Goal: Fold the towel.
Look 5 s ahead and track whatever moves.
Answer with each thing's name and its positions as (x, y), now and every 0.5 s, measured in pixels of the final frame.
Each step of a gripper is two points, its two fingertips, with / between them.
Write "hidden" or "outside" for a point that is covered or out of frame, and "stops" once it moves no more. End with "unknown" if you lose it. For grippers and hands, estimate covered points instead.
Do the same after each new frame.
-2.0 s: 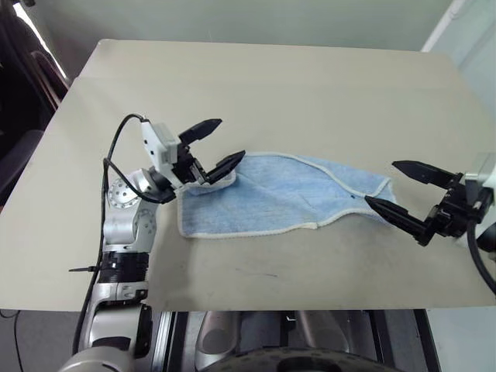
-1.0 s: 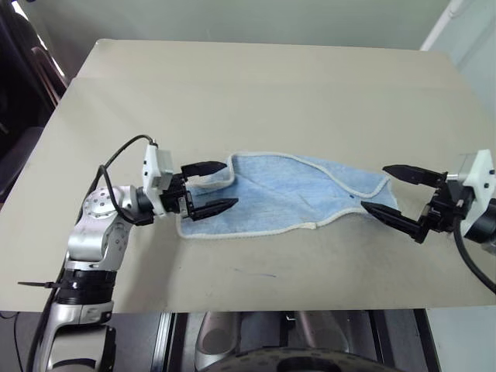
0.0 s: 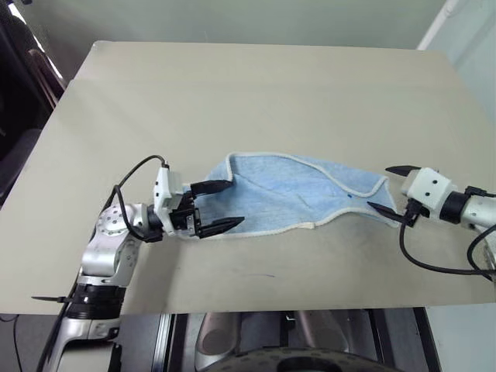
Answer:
light blue towel: (284, 195) (284, 195) (285, 193) (285, 192) (286, 192) (286, 191) (296, 187) (302, 181) stops
left gripper: (233, 183)/(245, 218) (239, 180)/(250, 215) (240, 179)/(251, 214) (241, 177)/(253, 211) (241, 174)/(254, 208) (239, 169)/(253, 203) (204, 136)/(225, 162) (177, 132)/(198, 150) (196, 134)/(209, 158) (217, 162)/(225, 196) (220, 179)/(222, 191)
right gripper: (385, 169)/(367, 202) (380, 165)/(365, 199) (373, 158)/(358, 192) (368, 153)/(355, 180) (361, 159)/(355, 173) (357, 164)/(356, 168) (376, 131)/(374, 135) (384, 109)/(382, 114) stops

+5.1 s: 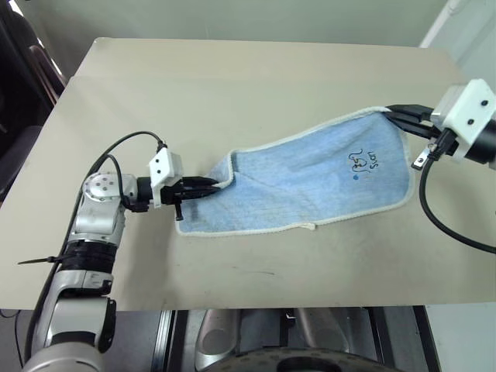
light blue towel: (304, 179) (302, 178) (299, 158) (294, 90) (281, 62) (274, 102) (273, 143) (273, 182) (273, 200) (272, 192) (273, 186)
left gripper: (219, 182)/(221, 188) (214, 163)/(217, 167) (196, 107)/(200, 110) (160, 46)/(164, 49) (143, 14)/(147, 17) (151, 59)/(155, 62) (150, 112)/(153, 115) (142, 166)/(146, 169) (142, 185)/(146, 188) (148, 157)/(152, 160) (162, 154)/(167, 157)
right gripper: (385, 107)/(383, 112) (387, 108)/(384, 114) (406, 92)/(402, 97) (441, 38)/(437, 42) (427, 30)/(423, 34) (414, 94)/(409, 97) (409, 152)/(404, 155) (407, 210)/(403, 214) (409, 228)/(404, 232) (396, 193)/(391, 196) (390, 168)/(385, 171)

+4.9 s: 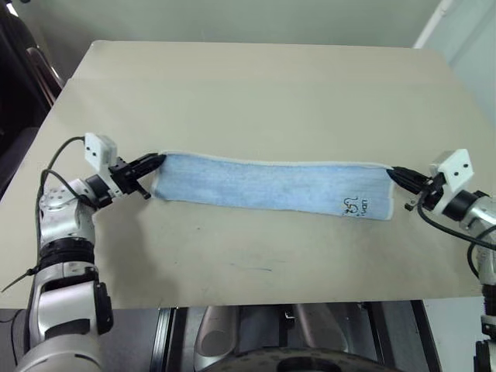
light blue towel: (274, 186) (273, 187) (274, 188) (275, 188) (278, 188) (279, 190) (279, 189) (280, 190) (281, 189) stops
left gripper: (161, 153)/(166, 156) (163, 155)/(174, 162) (171, 136)/(189, 150) (181, 102)/(206, 124) (243, 160)/(252, 193) (259, 168)/(266, 201) (264, 171)/(272, 204) stops
right gripper: (391, 167)/(387, 170) (385, 172)/(378, 177) (383, 169)/(369, 176) (383, 165)/(363, 168) (370, 222)/(365, 208) (375, 229)/(370, 210) (381, 215)/(377, 191) (375, 218)/(372, 192) (380, 219)/(378, 195) (387, 217)/(386, 208) (391, 223)/(389, 216)

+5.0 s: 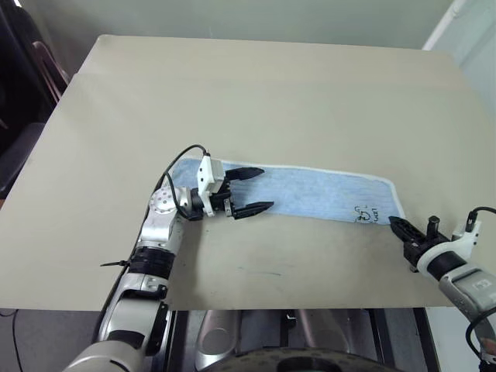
light blue towel: (284, 191) (314, 200) (326, 200) (307, 197) (293, 197) (288, 197) (288, 197) (288, 197) (288, 197) (284, 201) (284, 202)
left gripper: (265, 171)/(274, 203) (270, 165)/(278, 198) (269, 155)/(275, 189) (265, 157)/(271, 190) (265, 158)/(271, 191) (266, 156)/(272, 190) (268, 146)/(276, 180) (304, 160)/(305, 163) (315, 184)/(315, 187) (312, 215)/(312, 218) (307, 213)/(308, 219)
right gripper: (391, 223)/(389, 216) (420, 236)/(418, 229) (436, 206)/(434, 201) (391, 181)/(388, 176) (331, 197)/(327, 197) (314, 202)/(308, 204) (315, 198)/(298, 216) (340, 160)/(330, 166) (340, 160)/(338, 161) (339, 184)/(336, 186) (325, 196)/(322, 198)

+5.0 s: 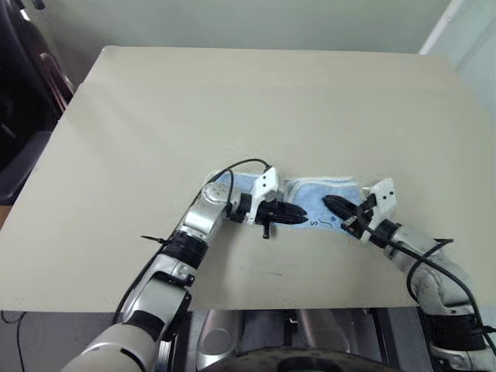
light blue towel: (284, 202) (284, 203) (278, 202) (276, 201) (277, 200) (278, 199) (274, 198) (284, 195) (309, 197) (317, 202) (322, 202)
left gripper: (307, 213)/(308, 219) (297, 152)/(308, 174) (195, 160)/(203, 156) (181, 208)/(188, 192) (194, 207)/(202, 190) (209, 201)/(215, 187) (200, 194)/(205, 188) (226, 174)/(230, 171) (300, 186)/(304, 186) (335, 203)/(339, 203) (343, 208)/(350, 208)
right gripper: (325, 196)/(322, 198) (329, 168)/(310, 187) (312, 163)/(295, 188) (295, 166)/(278, 191) (297, 167)/(279, 191) (300, 167)/(281, 191) (301, 167)/(282, 191) (309, 168)/(289, 191) (378, 162)/(352, 178) (391, 164)/(363, 178) (394, 159)/(364, 174)

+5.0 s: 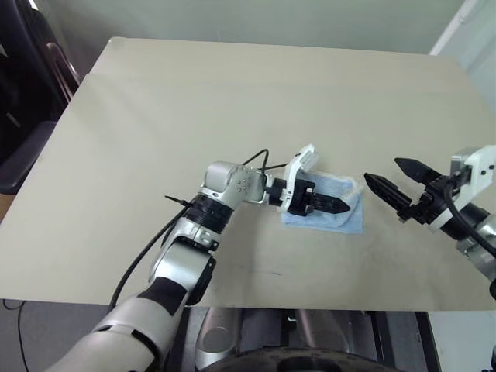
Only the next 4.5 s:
light blue towel: (322, 202) (325, 202) (326, 202) (325, 202) (325, 203) (325, 202) (325, 202) (325, 202) (317, 201) (312, 202)
left gripper: (343, 208)/(350, 208) (351, 146)/(367, 155) (312, 156)/(315, 164) (324, 204)/(324, 206) (322, 208)/(322, 211) (322, 196)/(325, 205) (308, 168)/(319, 200) (291, 179)/(303, 207) (289, 180)/(301, 209) (287, 181)/(299, 210)
right gripper: (394, 159)/(364, 174) (388, 147)/(360, 161) (335, 162)/(332, 164) (332, 195)/(330, 198) (332, 198)/(330, 200) (342, 186)/(329, 197) (374, 181)/(353, 191) (367, 198)/(361, 196) (350, 202)/(344, 200) (332, 207)/(326, 205)

